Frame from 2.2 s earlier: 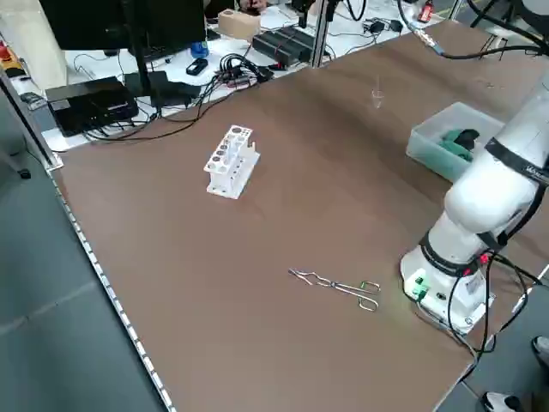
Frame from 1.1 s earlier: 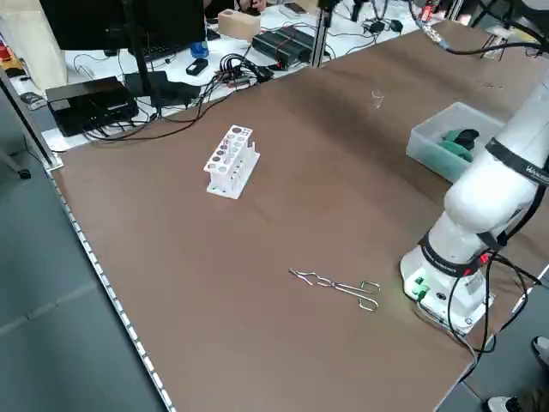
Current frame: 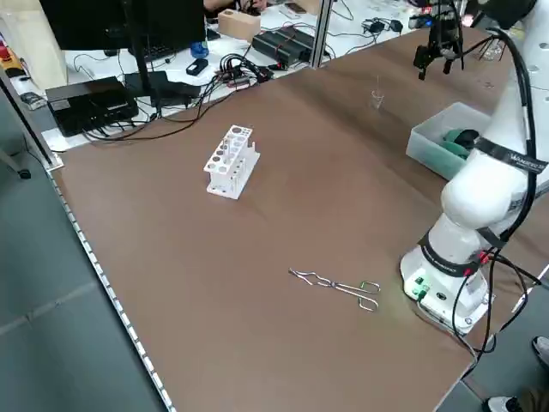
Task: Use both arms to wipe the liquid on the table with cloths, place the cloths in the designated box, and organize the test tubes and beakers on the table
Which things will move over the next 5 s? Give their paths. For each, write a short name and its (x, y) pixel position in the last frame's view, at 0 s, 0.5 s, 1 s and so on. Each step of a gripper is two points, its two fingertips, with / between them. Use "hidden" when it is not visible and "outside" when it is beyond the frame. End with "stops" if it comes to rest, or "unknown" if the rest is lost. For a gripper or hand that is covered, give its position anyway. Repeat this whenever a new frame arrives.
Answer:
green cloth: (448, 154) (448, 154) (448, 154) (448, 154) (448, 153) (449, 151) (416, 142) (384, 134) (354, 132) (335, 157) (318, 181)
left gripper: (421, 80)/(446, 74) (427, 104)/(452, 100) (433, 129)/(458, 125) (435, 139)/(458, 137) (439, 141)/(455, 140) (447, 135)/(451, 135) (414, 124)/(419, 124) (382, 114)/(386, 113) (350, 113)/(354, 112) (319, 150)/(323, 149) (294, 183)/(298, 181)

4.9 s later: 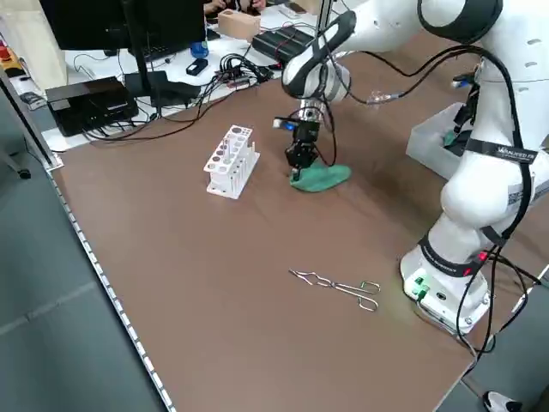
green cloth: (319, 177) (312, 196) (311, 196) (321, 167) (332, 135) (323, 167) (313, 200) (327, 201) (373, 155) (419, 109) (431, 126)
green and dark gray cloth: (461, 141) (461, 141) (461, 139) (461, 137) hidden hidden hidden hidden hidden (507, 80) hidden
left gripper: (294, 179)/(298, 178) (293, 198)/(297, 196) (300, 190)/(304, 189) (317, 150)/(321, 149) (330, 118)/(334, 117) (320, 155)/(324, 153) (310, 192)/(314, 190) (324, 194)/(327, 191) (372, 141)/(376, 139) (420, 88)/(425, 88) (424, 90)/(431, 90)
right gripper: (455, 132)/(474, 135) (449, 141)/(468, 144) (448, 142)/(461, 145) (452, 136)/(456, 137) outside outside outside (481, 86)/(486, 88) (490, 82)/(494, 84) (498, 78)/(503, 80) outside

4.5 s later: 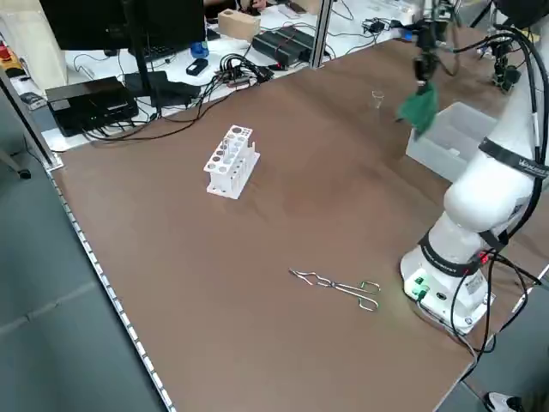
green cloth: (419, 109) (431, 126) (442, 144) (454, 161) stops
left gripper: (420, 88)/(425, 88) (424, 90)/(431, 90) (428, 92)/(437, 92) (431, 94)/(443, 94) (401, 86)/(409, 83) (377, 80)/(382, 75) (375, 82)/(381, 76) (372, 83)/(380, 78) stops

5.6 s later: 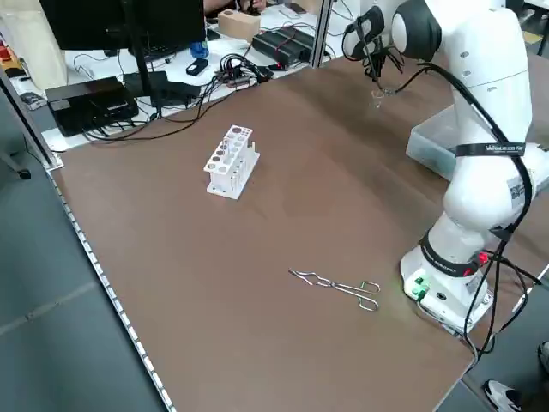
clear glass test tube: (375, 89) (380, 75) (376, 65) (341, 74) (300, 92) (255, 114) (238, 124) (233, 133) (230, 142) (228, 151) (227, 153)
left gripper: (374, 81)/(377, 78) (380, 65)/(383, 63) (377, 54)/(381, 52) (342, 62)/(345, 60) (301, 79)/(304, 77) (255, 101)/(259, 99) (239, 111)/(243, 108) (233, 115)/(240, 109) (229, 117)/(240, 107) (225, 119)/(241, 104) (249, 60)/(272, 54)
right gripper: outside outside (467, 110)/(479, 115) (459, 87)/(465, 91) (444, 70)/(448, 74) (424, 55)/(429, 62) (421, 45)/(427, 52) (414, 50)/(423, 57) (401, 64)/(413, 73) (388, 77)/(404, 89) (379, 91)/(396, 101)

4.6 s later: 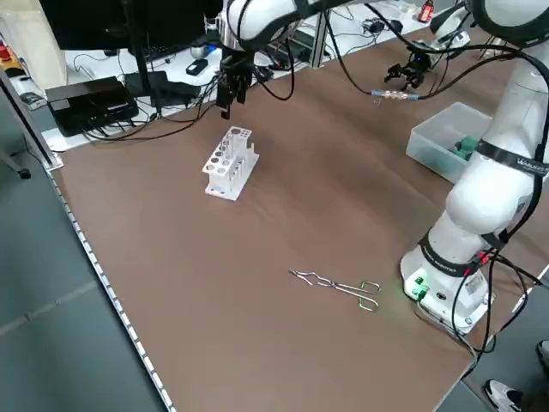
small glass beaker: (377, 100) (377, 100) (377, 100) (377, 100) (377, 95) (377, 90) (391, 75) (416, 53) hidden hidden hidden
left gripper: (225, 119)/(241, 104) (255, 45)/(280, 41) (295, 25)/(320, 22) (335, 5)/(360, 3) (322, 10)/(348, 6) (310, 14)/(336, 9) (304, 15)/(331, 9) (303, 14)/(331, 8) (303, 12)/(331, 6) stops
right gripper: (385, 80)/(402, 92) (377, 94)/(395, 103) (373, 97)/(389, 107) (368, 101)/(383, 112) (369, 96)/(382, 104) (370, 90)/(380, 97) (386, 75)/(395, 81) (412, 53)/(421, 59) (441, 37)/(448, 42) (471, 25)/(475, 27) outside

